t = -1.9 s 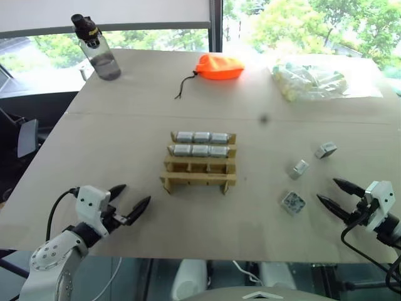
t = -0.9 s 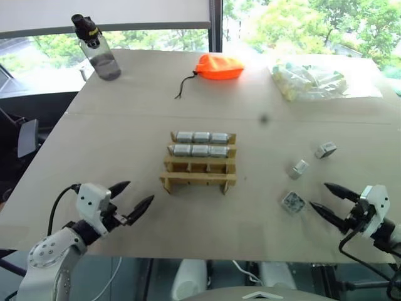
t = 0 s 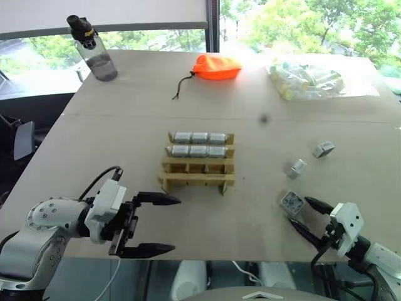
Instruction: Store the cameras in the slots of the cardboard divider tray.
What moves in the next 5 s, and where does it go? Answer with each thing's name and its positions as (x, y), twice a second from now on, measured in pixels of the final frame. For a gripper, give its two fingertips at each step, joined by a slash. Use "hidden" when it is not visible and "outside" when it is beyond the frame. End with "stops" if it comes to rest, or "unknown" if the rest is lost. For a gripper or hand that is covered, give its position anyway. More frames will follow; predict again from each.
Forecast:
small silver camera: (293, 203) (293, 203) (263, 196) (227, 181) (207, 177) (201, 182) (200, 183) (196, 185) (191, 176) (177, 162) (175, 164)
left gripper: (182, 202)/(175, 248) (177, 206)/(173, 250) (178, 180)/(181, 215) (191, 166)/(198, 193) (201, 167)/(208, 189) (201, 170)/(208, 194) (202, 172)/(205, 190) (199, 175)/(201, 188) (193, 165)/(194, 177) (179, 152)/(179, 164) (177, 155)/(178, 168)
right gripper: (304, 197)/(287, 217) (298, 195)/(286, 209) (263, 186)/(259, 204) (225, 170)/(226, 189) (204, 168)/(207, 185) (197, 172)/(202, 189) (195, 175)/(204, 194) (200, 167)/(207, 193) (219, 164)/(220, 195) (264, 179)/(250, 212) (271, 190)/(257, 222)

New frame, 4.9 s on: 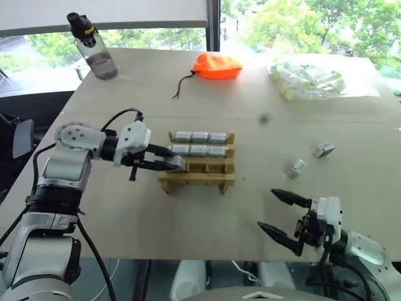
small silver camera: (298, 169) (298, 169) (298, 169) (298, 169) (297, 169) (295, 166) (293, 164) (253, 162) (208, 164) (194, 161) (194, 160)
left gripper: (177, 155)/(178, 167) (176, 157)/(180, 169) (185, 150)/(182, 178) (180, 150)/(181, 182) (181, 149)/(185, 184) (181, 150)/(186, 186) (179, 152)/(185, 187) (168, 157)/(175, 192) (151, 167)/(160, 203) (138, 172)/(150, 206) (133, 171)/(146, 202)
right gripper: (271, 190)/(257, 221) (271, 190)/(259, 224) (272, 191)/(260, 226) (301, 174)/(275, 186) (307, 166)/(280, 167) (303, 164)/(284, 164) (299, 163)/(287, 163) (258, 159)/(248, 165) (213, 158)/(206, 171) (198, 154)/(190, 167) (198, 154)/(192, 168)

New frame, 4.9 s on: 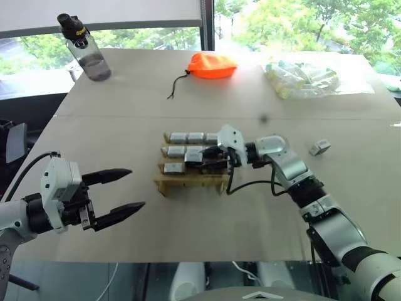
small silver camera: (194, 159) (194, 166) stops
small silver camera: (320, 148) (320, 148) (320, 148) (320, 148) (320, 148) (320, 147) (284, 145) (247, 144) (219, 147) (210, 157) (214, 163)
left gripper: (132, 171)/(145, 203) (137, 169)/(148, 201) (155, 163)/(163, 198) (179, 158)/(185, 196) (186, 159)/(193, 199) (184, 164)/(192, 203) (179, 160)/(187, 198) (175, 157)/(183, 194) (172, 154)/(180, 191) stops
right gripper: (198, 152)/(190, 166) (199, 159)/(197, 176) (251, 151)/(250, 169) (312, 136)/(315, 154) (327, 134)/(332, 150) (320, 138)/(325, 152) (283, 138)/(287, 151) (246, 137)/(248, 149) (219, 141)/(220, 153) (209, 150)/(211, 163) (212, 156)/(213, 169)

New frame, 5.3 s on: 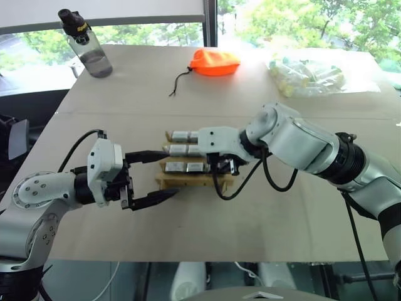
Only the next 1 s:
left gripper: (170, 154)/(179, 190) (170, 154)/(179, 190) (164, 161)/(174, 196)
right gripper: (211, 159)/(213, 172) (216, 145)/(219, 170) (261, 153)/(252, 169)

